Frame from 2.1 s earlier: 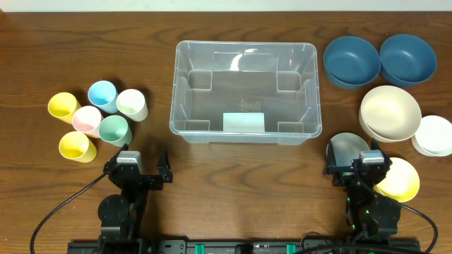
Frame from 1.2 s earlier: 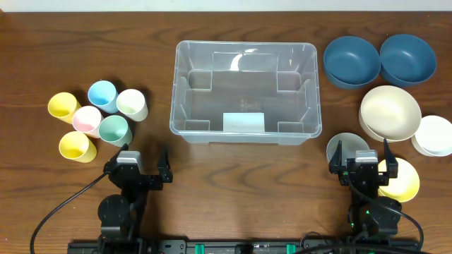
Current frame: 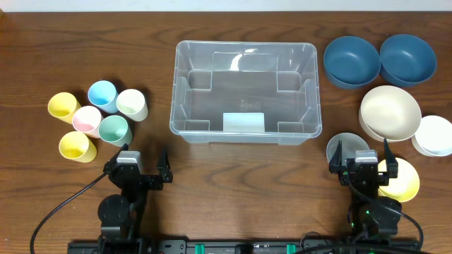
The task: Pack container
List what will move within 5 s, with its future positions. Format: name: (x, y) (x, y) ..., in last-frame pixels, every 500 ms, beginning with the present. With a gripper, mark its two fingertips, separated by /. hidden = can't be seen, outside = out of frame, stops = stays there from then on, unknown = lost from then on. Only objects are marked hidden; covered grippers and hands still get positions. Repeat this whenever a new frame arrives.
robot's right gripper: (341, 142)/(383, 140) (345, 141)/(387, 141) (353, 130)/(403, 125) (326, 87)/(366, 73) (351, 80)/(387, 80) (345, 85)/(373, 89) (348, 92)/(374, 99) (351, 103)/(378, 111) (346, 116)/(365, 122) (358, 118)/(359, 118) (364, 117)/(364, 117)

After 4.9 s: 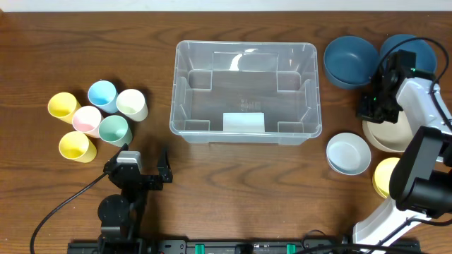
large cream bowl: (392, 124) (410, 99) hidden (277, 68) (276, 70) (275, 74) (273, 78) stops
robot's right gripper: (364, 118)/(364, 118) (380, 90)/(380, 90) (312, 59)/(312, 59) (250, 76)/(250, 76) (253, 87)/(253, 87) (251, 90)/(255, 87) (251, 92)/(258, 87) (258, 79)/(271, 71) (339, 49)/(357, 52) (357, 72)/(366, 79) (351, 78)/(359, 85)

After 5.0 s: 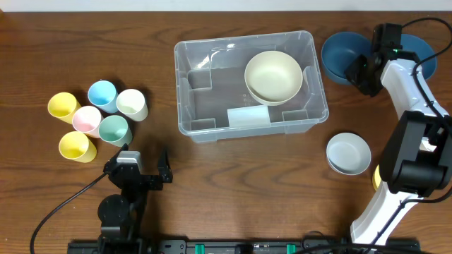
dark blue bowl: (349, 59) (346, 59) (335, 65) (349, 64) (336, 58) (301, 49) (280, 65) (273, 74) stops
robot's right gripper: (351, 78)/(359, 85) (353, 80)/(357, 84) (354, 84)/(354, 84) (367, 84)/(367, 84) (395, 53)/(395, 53) (339, 45)/(339, 45) (308, 67)/(308, 67) (297, 72)/(310, 73) (332, 41)/(347, 44) (422, 55)/(435, 66) (408, 74)/(419, 86)

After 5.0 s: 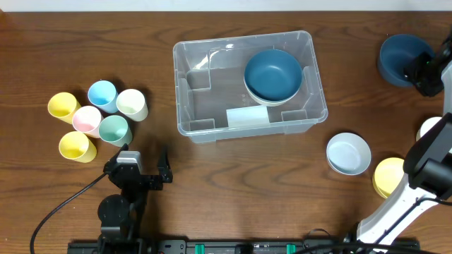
dark blue bowl: (408, 60) (407, 60) (403, 58) (382, 59) (369, 52) (326, 23) (284, 48) (278, 62) (277, 70) stops
robot's right gripper: (408, 74)/(419, 86) (409, 70)/(418, 81) (403, 77)/(410, 86) (404, 80)/(404, 80) (409, 63)/(409, 63) (351, 25)/(351, 25) (315, 52)/(315, 52) (307, 67)/(308, 67) (293, 70)/(313, 72) (297, 81)/(309, 82) (304, 96)/(304, 96)

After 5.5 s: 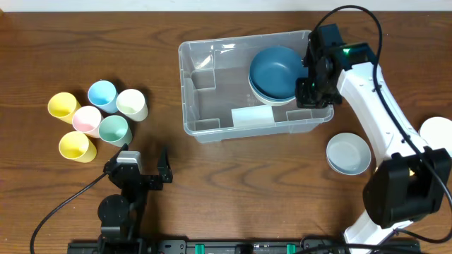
robot's right gripper: (307, 104)/(307, 104) (310, 110)/(310, 110) (313, 118)/(313, 118) (308, 122)/(308, 122) (308, 124)/(308, 124) (304, 107)/(312, 107) (359, 105)/(374, 109) (357, 138)/(370, 143) (358, 150)/(369, 156) (361, 157)/(371, 162) (361, 158)/(370, 163)

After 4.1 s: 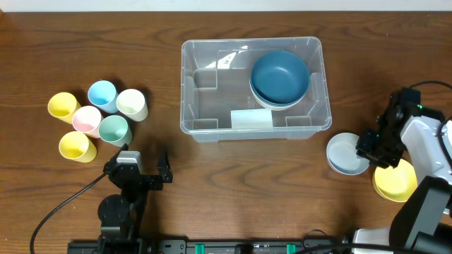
small light grey bowl: (348, 154) (348, 154) (348, 154) (346, 152) (354, 136) (363, 92) (309, 55) (233, 61) (218, 80) stops
robot's right gripper: (359, 155)/(369, 161) (362, 157)/(371, 162) (360, 159)/(369, 164) (361, 164)/(362, 165) (365, 154)/(365, 154) (401, 104)/(401, 104) (325, 44)/(325, 44) (246, 59)/(246, 59) (235, 71)/(235, 71) (232, 74)/(235, 73) (231, 79)/(238, 76)

